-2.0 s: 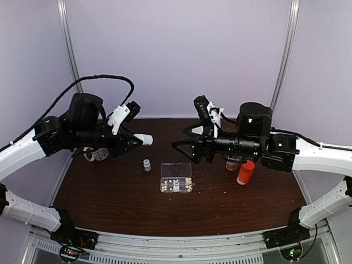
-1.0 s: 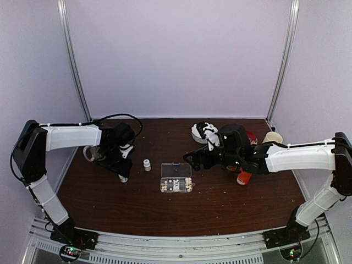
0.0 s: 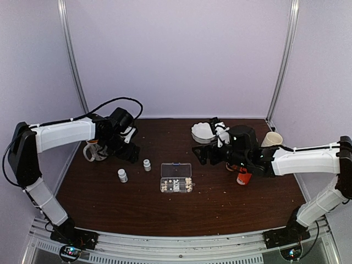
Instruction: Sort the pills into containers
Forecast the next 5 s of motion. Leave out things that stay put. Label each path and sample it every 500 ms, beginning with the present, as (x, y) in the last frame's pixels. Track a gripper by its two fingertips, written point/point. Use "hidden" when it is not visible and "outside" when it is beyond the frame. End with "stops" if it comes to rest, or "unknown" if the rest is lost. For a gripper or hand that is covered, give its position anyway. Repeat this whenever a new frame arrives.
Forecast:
white labelled pill bottle: (147, 166) (147, 166) (147, 166) (147, 166) (148, 163) (154, 147) (159, 141) (173, 132) stops
white bottle cap: (146, 162) (146, 162) (146, 162) (146, 162) (147, 159) (151, 143) (154, 138) (166, 129) stops
robot's left gripper: (122, 155)/(138, 160) (136, 156)/(150, 160) (142, 161)/(150, 163) (143, 160)/(152, 162) (144, 162)/(149, 163) (149, 143)/(154, 144) (153, 138)/(157, 138) (167, 129)/(169, 128) (170, 127)/(172, 127) (168, 129)/(170, 128) (167, 130)/(169, 129)
robot's right gripper: (193, 149)/(212, 142) (193, 151)/(211, 144) (192, 153)/(209, 146) (191, 153)/(208, 146) (191, 153)/(208, 146) (189, 154)/(206, 145) (189, 155)/(205, 140) (191, 153)/(199, 133) (185, 146)/(192, 128) (177, 143)/(184, 129) (174, 141)/(180, 129)

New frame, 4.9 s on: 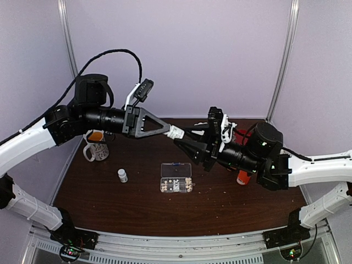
white labelled pill bottle: (174, 132) (176, 134) (179, 137) (179, 142) (173, 151) (167, 155) (165, 156) (165, 155) (170, 149) (176, 146) (177, 151)
white bottle cap: (167, 130) (169, 132) (170, 134) (171, 140) (165, 149) (158, 153) (156, 153) (157, 153) (162, 146) (168, 143) (169, 149)
robot's left gripper: (168, 130)/(169, 129) (167, 129)/(168, 128) (161, 128)/(165, 133) (154, 132)/(153, 156) (159, 135)/(154, 163) (158, 145)/(154, 164) (156, 144)/(153, 161) (157, 149)/(155, 159) (163, 144)/(161, 153) (167, 139)/(167, 143) (169, 146)/(170, 145)
robot's right gripper: (175, 140)/(180, 129) (175, 139)/(178, 131) (176, 143)/(179, 136) (184, 151)/(186, 143) (178, 161)/(179, 155) (170, 161)/(171, 155) (169, 162)/(169, 155) (168, 162)/(169, 155) (173, 158)/(174, 150) (177, 151)/(180, 141) (180, 156)/(183, 146)

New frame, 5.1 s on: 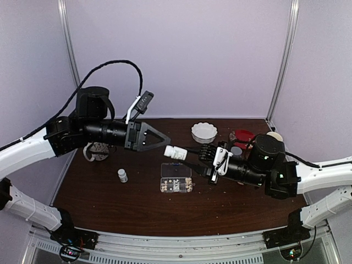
white labelled pill bottle: (176, 153) (178, 157) (172, 159) (169, 161) (167, 161) (166, 159) (166, 159) (166, 159) (166, 158) (166, 158) (167, 155)
white bottle cap: (168, 151) (169, 156) (164, 157) (161, 159) (159, 159) (158, 158) (158, 157) (158, 157) (158, 156) (158, 157) (160, 154)
robot's left gripper: (166, 141)/(170, 141) (152, 128)/(149, 163) (162, 141)/(155, 175) (161, 147)/(157, 168) (161, 147)/(157, 168) (162, 147)/(158, 169) (162, 151)/(159, 166) (161, 150)/(158, 164) (162, 149)/(159, 165) (161, 152)/(159, 163) (162, 150)/(161, 160)
robot's right gripper: (179, 160)/(182, 150) (181, 165)/(184, 156) (175, 165)/(178, 157) (171, 170)/(173, 162) (170, 167)/(172, 160) (170, 165)/(172, 158) (170, 165)/(172, 158) (170, 165)/(172, 158) (170, 164)/(172, 157) (170, 164)/(172, 157) (171, 162)/(173, 153)

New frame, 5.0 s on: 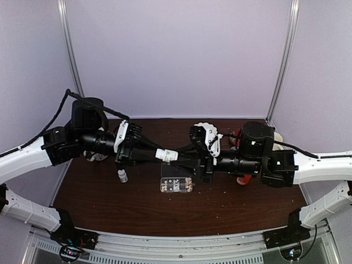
white labelled pill bottle: (167, 155) (168, 147) (169, 144) (172, 151) (174, 155) (171, 156) (165, 158) (162, 158) (159, 158) (164, 150) (172, 142)
white bottle cap: (159, 154) (160, 145) (161, 141) (163, 148) (166, 153) (162, 154) (156, 156) (153, 156) (150, 156) (155, 148) (163, 138)
robot's left gripper: (162, 151)/(161, 160) (161, 145)/(161, 151) (161, 144)/(162, 143) (148, 131)/(148, 135) (135, 125)/(138, 156) (149, 147)/(141, 180) (149, 139)/(143, 174) (150, 141)/(145, 169) (153, 149)/(150, 164) (157, 144)/(156, 154) (164, 137)/(163, 141)
robot's right gripper: (171, 163)/(173, 154) (172, 154)/(175, 143) (172, 149)/(176, 140) (177, 157)/(180, 147) (178, 161)/(182, 151) (177, 164)/(179, 155) (167, 164)/(169, 156) (163, 164)/(165, 156) (163, 164)/(165, 156) (168, 159)/(170, 150) (176, 148)/(180, 137)

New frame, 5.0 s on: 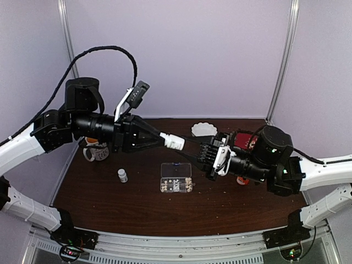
white labelled pill bottle: (173, 141) (177, 150) (182, 158) (186, 167) (186, 175) (185, 182) (187, 185) stops
white bottle cap: (163, 137) (155, 138) (146, 139) (138, 140) (143, 148) (149, 155) (152, 157) (152, 158) (152, 158) (153, 160) (153, 161)
robot's left gripper: (164, 137)/(163, 140) (152, 121)/(151, 120) (134, 128)/(137, 131) (137, 139)/(141, 142) (143, 150)/(147, 152) (147, 155)/(151, 157) (150, 157)/(154, 160) (151, 158)/(155, 160) (150, 158)/(154, 160) (150, 159)/(154, 162) (151, 160)/(155, 163)
robot's right gripper: (176, 148)/(180, 137) (182, 157)/(185, 147) (187, 163)/(191, 154) (188, 174)/(192, 168) (188, 180)/(193, 175) (186, 187)/(190, 182) (188, 189)/(192, 185) (191, 191)/(195, 188) stops

